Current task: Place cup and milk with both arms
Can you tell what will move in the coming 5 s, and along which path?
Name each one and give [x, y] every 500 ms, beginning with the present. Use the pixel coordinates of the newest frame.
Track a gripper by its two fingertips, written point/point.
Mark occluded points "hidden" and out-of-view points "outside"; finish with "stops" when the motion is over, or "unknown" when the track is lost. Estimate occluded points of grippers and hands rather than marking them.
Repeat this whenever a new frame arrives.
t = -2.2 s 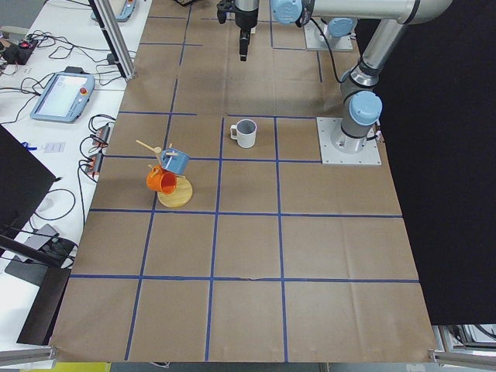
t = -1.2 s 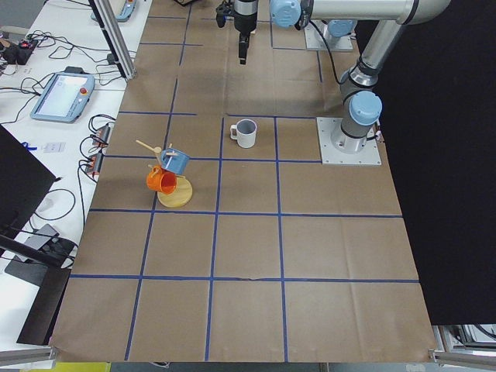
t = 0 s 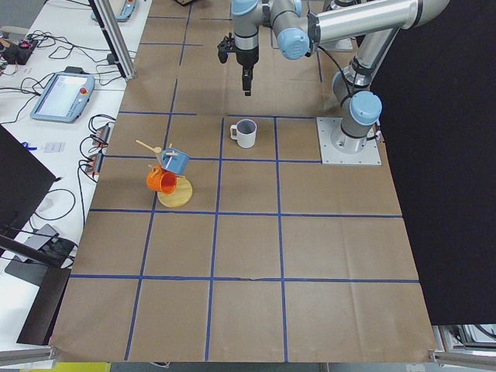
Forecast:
white mug: [245, 133] [245, 133] [245, 133] [245, 133] [245, 133] [243, 132] [233, 125] [216, 106] [203, 89] [193, 76] [192, 75]
robot's left gripper: [248, 95]/[250, 79] [248, 116]/[249, 100] [240, 132]/[243, 115] [241, 142]/[243, 125] [245, 145]/[246, 129] [245, 139]/[245, 137] [235, 130]/[235, 130] [212, 98]/[212, 98] [198, 83]/[198, 82] [190, 77]/[190, 76] [190, 77]/[190, 77]

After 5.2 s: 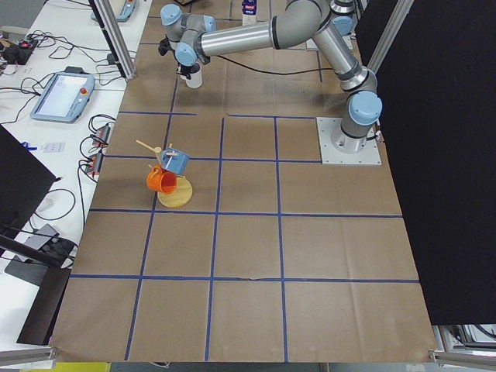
blue and white milk carton: [249, 15] [249, 15] [249, 15] [249, 15] [249, 15] [249, 15] [248, 14] [248, 14] [247, 13] [239, 12] [228, 10]
robot's left gripper: [190, 78]/[190, 77] [187, 79]/[193, 69] [195, 62]/[203, 48] [231, 53]/[236, 37] [259, 58]/[262, 42] [260, 59]/[263, 42] [260, 59]/[262, 42] [259, 58]/[262, 42] [254, 59]/[257, 43] stops
robot's right gripper: outside outside outside outside outside outside [250, 3]/outside [250, 2]/outside outside outside outside

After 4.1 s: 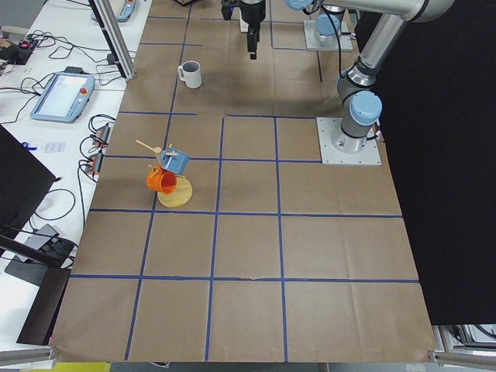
blue and white milk carton: [247, 13] [237, 11] [227, 10] [216, 16] [204, 35] [201, 41] [198, 47] [197, 51] stops
robot's right gripper: outside outside outside outside [204, 23]/[204, 16] [201, 36]/[201, 29] [196, 39]/[197, 32] [196, 41]/[197, 33] [195, 43]/[196, 34] [197, 29]/[198, 17] outside

